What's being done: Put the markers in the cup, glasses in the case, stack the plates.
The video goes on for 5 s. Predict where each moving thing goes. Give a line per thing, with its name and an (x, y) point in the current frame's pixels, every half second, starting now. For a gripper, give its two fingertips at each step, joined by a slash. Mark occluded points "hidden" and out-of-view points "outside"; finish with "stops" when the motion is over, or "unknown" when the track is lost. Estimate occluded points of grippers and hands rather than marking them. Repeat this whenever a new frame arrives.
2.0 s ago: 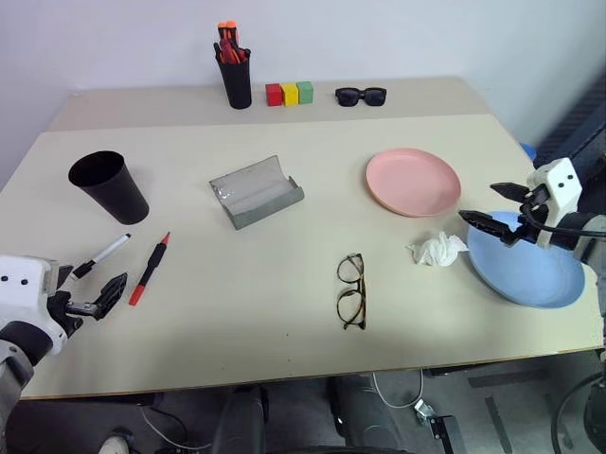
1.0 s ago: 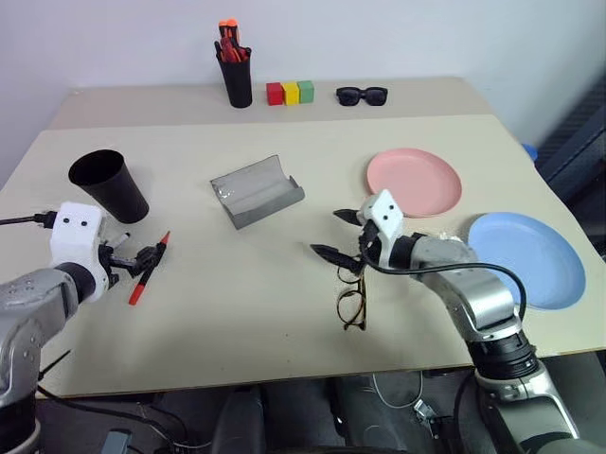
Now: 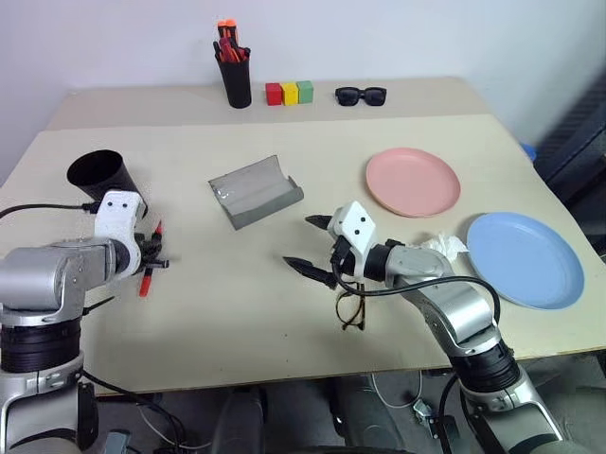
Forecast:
red and black marker: (151, 258) (93, 153) (76, 123) (98, 150) (121, 176) (125, 182) stops
white marker with black cap: hidden (100, 256) (100, 256) (100, 256) (100, 256) (101, 258) (103, 262) (104, 265) (124, 172) (62, 103) (87, 152)
left gripper: (150, 236)/(159, 234) (85, 136)/(97, 136) (56, 103)/(72, 102) (51, 116)/(77, 108) (46, 128)/(81, 114) (26, 150)/(72, 140) (69, 197)/(97, 195) (112, 245)/(122, 249) (121, 150)/(132, 152) (46, 81)/(59, 79) (51, 121)/(73, 113)
right gripper: (305, 219)/(282, 257) (268, 185)/(239, 225) (244, 169)/(211, 209) (242, 172)/(210, 213) (240, 174)/(208, 216) (252, 182)/(223, 224) (266, 192)/(242, 236) (280, 201)/(260, 249) (263, 195)/(242, 241) (244, 178)/(216, 222) (232, 174)/(200, 216)

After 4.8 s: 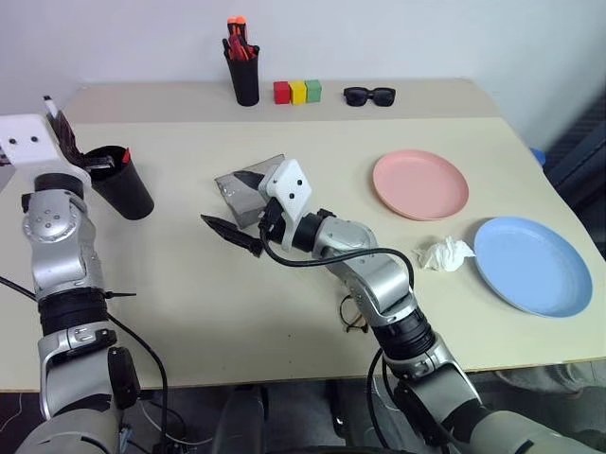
white marker with black cap: (68, 133) (115, 180) hidden hidden hidden hidden hidden hidden hidden hidden hidden
gray glasses case: (257, 192) (257, 192) (257, 192) (257, 192) (263, 211) (270, 231) stops
tortoiseshell eyeglasses: (352, 291) (352, 291) (352, 291) (352, 291) (352, 291) (352, 291) (352, 291) (360, 290) (291, 238) (265, 227) (273, 243)
left gripper: (50, 113)/(61, 111) (52, 131)/(91, 115) (164, 172)/(192, 176) (255, 204)/(274, 225) (261, 221)/(273, 241) (267, 237)/(273, 256) (254, 253)/(259, 274) (236, 260)/(242, 281) (196, 257)/(208, 273) (180, 254)/(194, 268) (188, 216)/(197, 224)
right gripper: (233, 173)/(201, 215) (230, 176)/(199, 219) (292, 194)/(271, 237) (349, 207)/(335, 251) (364, 238)/(348, 273) (380, 268)/(361, 296) (372, 279)/(347, 296) (366, 281)/(358, 287) (293, 229)/(290, 234) (267, 218)/(263, 225) (274, 202)/(267, 229)

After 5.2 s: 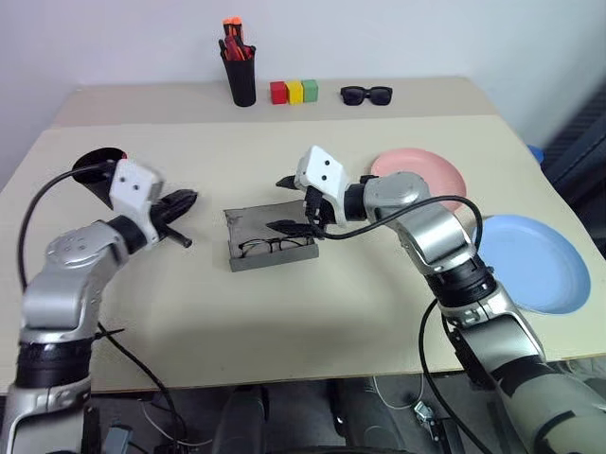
gray glasses case: (272, 235) (272, 235) (274, 250) (274, 250) (276, 253) (282, 259) stops
tortoiseshell eyeglasses: (274, 247) (274, 247) (281, 259) (281, 259) (281, 259) hidden hidden hidden hidden hidden hidden
pink plate: (415, 182) (415, 182) (415, 182) (415, 182) (415, 182) (415, 182) (415, 182) (454, 187) (553, 201) (535, 250) (531, 260)
crumpled white tissue: hidden (438, 251) (438, 251) (438, 251) (438, 251) hidden (438, 251) (438, 251) (438, 251) (438, 251) (469, 252)
left gripper: (192, 191)/(198, 195) (236, 196)/(241, 199) (251, 221)/(257, 225) (265, 226)/(271, 230) (260, 224)/(266, 229) (266, 247)/(271, 252) (255, 240)/(261, 244) (258, 225)/(263, 229) (297, 228)/(303, 232) (296, 229)/(301, 233) (291, 229)/(297, 232)
right gripper: (276, 184)/(265, 224) (333, 235)/(321, 277) (343, 230)/(328, 270) (348, 227)/(331, 265) (348, 230)/(331, 266) (351, 219)/(331, 254) (381, 182)/(362, 204) (430, 201)/(421, 211) (521, 225)/(513, 234) (461, 231)/(445, 255) (466, 239)/(453, 259)

